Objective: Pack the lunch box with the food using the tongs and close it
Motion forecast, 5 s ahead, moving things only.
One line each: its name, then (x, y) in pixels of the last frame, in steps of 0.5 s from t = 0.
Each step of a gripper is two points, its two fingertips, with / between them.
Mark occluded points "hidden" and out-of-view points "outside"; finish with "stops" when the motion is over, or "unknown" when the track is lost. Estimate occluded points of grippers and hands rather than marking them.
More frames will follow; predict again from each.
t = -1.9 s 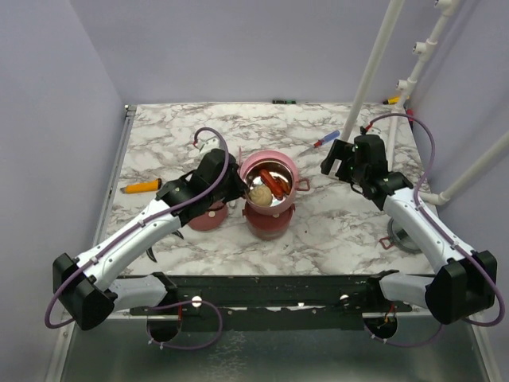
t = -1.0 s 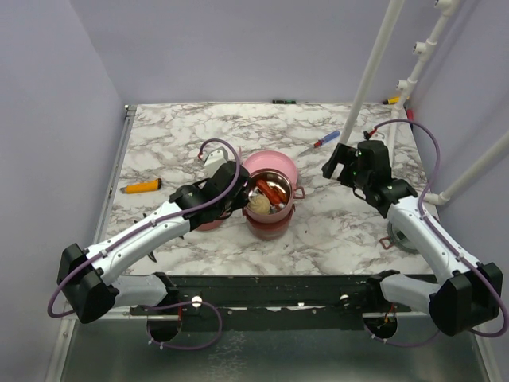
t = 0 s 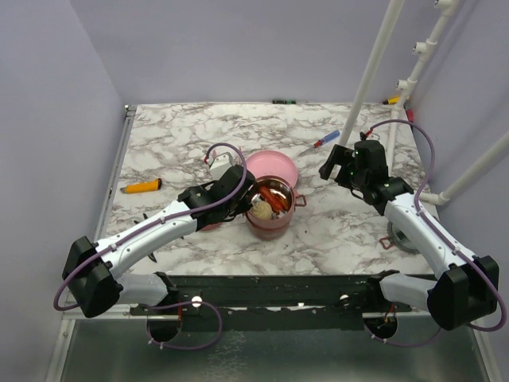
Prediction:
robot's left gripper: (244, 203)/(248, 202) (245, 203)/(248, 202) (240, 201)/(253, 197) (238, 192)/(255, 189) (238, 187)/(253, 189) (237, 185)/(251, 188) (241, 187)/(252, 190) (241, 190)/(251, 193) stops
robot's right gripper: (322, 169)/(347, 178) (321, 171)/(345, 179) (319, 173)/(343, 181) (312, 183)/(334, 189) (305, 205)/(323, 210) (308, 200)/(325, 204) (304, 203)/(319, 206) (300, 208)/(314, 211) (295, 208)/(309, 211) (301, 204)/(317, 207) (299, 213)/(312, 215)

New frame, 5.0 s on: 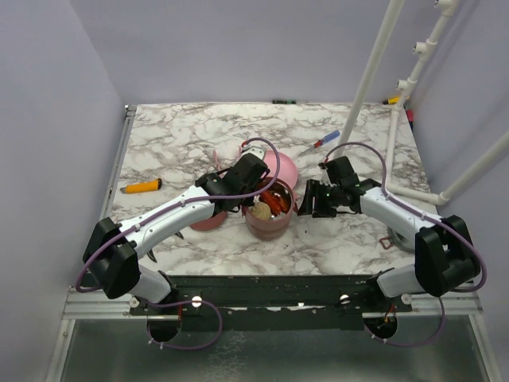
robot's left gripper: (243, 193)/(249, 195) (243, 196)/(248, 197) (243, 197)/(247, 198) (241, 197)/(245, 198) (241, 198)/(244, 200) (239, 198)/(243, 200) (237, 197)/(241, 199) (238, 197)/(241, 199) (232, 195)/(249, 203) (228, 177)/(250, 183) (205, 188)/(224, 186)
robot's right gripper: (299, 213)/(312, 215) (293, 212)/(306, 214) (291, 212)/(304, 214) (289, 212)/(301, 214) (288, 212)/(300, 213) (285, 211)/(298, 212) (282, 209)/(295, 209) (285, 209)/(298, 209) (294, 192)/(312, 192) (291, 180)/(307, 179) (274, 187)/(288, 184)

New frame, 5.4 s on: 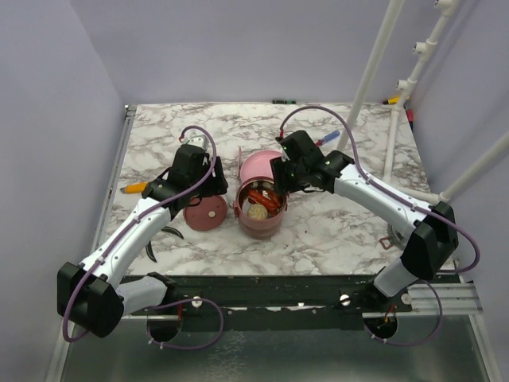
robot's left gripper: (207, 186)/(226, 184) (211, 184)/(229, 183) (223, 196)/(238, 198) (230, 209)/(245, 209) (231, 210)/(246, 209) (227, 212)/(242, 210) (223, 217)/(237, 212) (219, 209)/(233, 204) (221, 210)/(235, 205) (216, 209)/(231, 204) (217, 210)/(231, 206)
robot's right gripper: (275, 190)/(288, 186) (285, 195)/(291, 193) (291, 195)/(296, 193) (291, 195)/(296, 194) (291, 195)/(296, 194) (291, 195)/(296, 194) (291, 195)/(296, 194) (285, 197)/(297, 194) (278, 184)/(296, 179) (250, 203)/(260, 197) (248, 207)/(252, 204)

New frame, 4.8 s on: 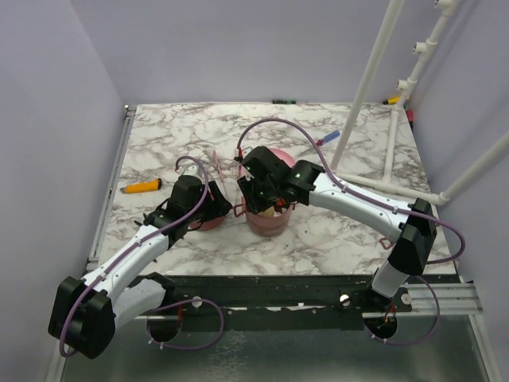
small reddish-brown meat piece: (282, 201) (282, 201) (282, 201) (282, 201) (282, 201) (283, 202) (283, 206) (284, 208) stops
robot's left gripper: (217, 209)/(231, 205) (217, 212)/(232, 208) (219, 213)/(234, 210) (224, 216)/(235, 213) (228, 215)/(238, 213) (232, 216)/(242, 214) (236, 215)/(244, 213) (241, 215)/(247, 214) (245, 215)/(250, 214) (235, 205)/(242, 204) (240, 209)/(245, 208)
robot's right gripper: (248, 209)/(255, 205) (247, 208)/(248, 207) (247, 208)/(247, 208) (247, 208)/(247, 208) (247, 208)/(247, 208) (245, 209)/(245, 209) (244, 209)/(244, 209) (246, 208)/(247, 208) (248, 208)/(248, 208) stops

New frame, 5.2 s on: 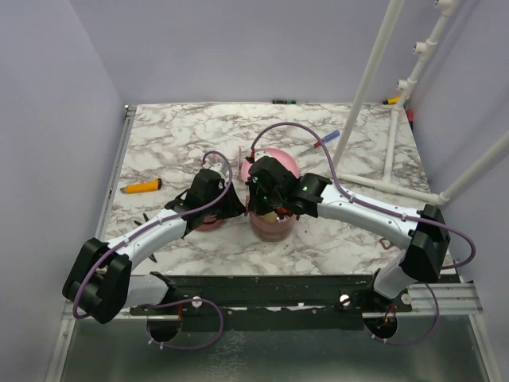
pink steel-lined lunch box tier: (272, 206) (273, 207) (275, 208) (275, 207) (275, 207) (276, 207) (276, 208) (277, 208) (279, 209) (286, 212) (299, 224)
dark pink lunch box base: (272, 217) (273, 218) (274, 219) (274, 219) (274, 218) (275, 218) (276, 219) (277, 219) (278, 220) (292, 209) (307, 212)
robot's left gripper: (241, 210)/(246, 210) (245, 209)/(249, 208) (246, 210)/(249, 209) (248, 210)/(249, 209) (248, 211)/(248, 211) (249, 211)/(249, 211) (250, 210)/(250, 210) (251, 210)/(251, 210) (253, 210)/(253, 210) (266, 223)/(266, 223) (266, 215)/(266, 215)
robot's right gripper: (251, 208)/(251, 208) (252, 208)/(252, 208) (252, 208)/(252, 207) (252, 207)/(252, 207) (253, 207)/(253, 207) (253, 207)/(253, 207) (253, 207)/(253, 207) (253, 207)/(254, 207) (255, 208)/(256, 208) (260, 217)/(260, 217) (270, 223)/(270, 223)

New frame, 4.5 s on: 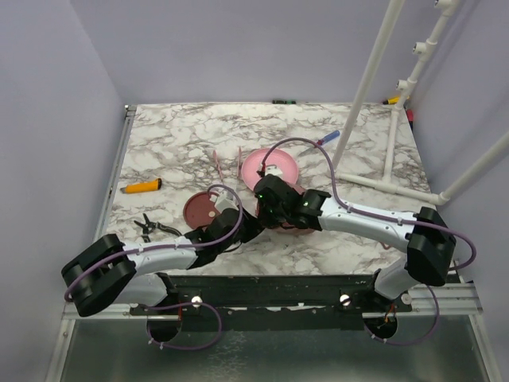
pink steel-lined lunch box tier: (286, 213) (299, 224) (308, 234) (307, 233) (309, 233) (311, 232) (312, 228) (309, 220) (304, 211) (305, 200) (311, 191)
dark pink lunch box base: (292, 209) (307, 212) (317, 218) (316, 219) (319, 220) (322, 218) (324, 213) (320, 211) (311, 208) (305, 207) (308, 202)
beige bun: hidden hidden (307, 245) (302, 246) (300, 246) (301, 247) (300, 247) (299, 242) (298, 236) (301, 237) (302, 237)
long red sausage: hidden hidden (296, 242) (287, 268) (283, 280) stops
robot's left gripper: (267, 223)/(267, 223) (266, 215)/(266, 215) (259, 218)/(267, 217) (263, 224)/(274, 226) (259, 215)/(271, 216) (243, 203)/(255, 202) (241, 203)/(253, 202) (237, 203)/(249, 202) (237, 195)/(249, 194) (228, 184)/(241, 183) (220, 182)/(235, 180)
robot's right gripper: (260, 217)/(260, 217) (270, 223)/(270, 223) (273, 223)/(273, 223) (272, 221)/(277, 219) (271, 219)/(290, 209) (292, 236)/(315, 218) (302, 232)/(323, 214) (319, 219)/(327, 214) (321, 208)/(327, 204) (323, 193)/(325, 193) (336, 186)/(339, 186)

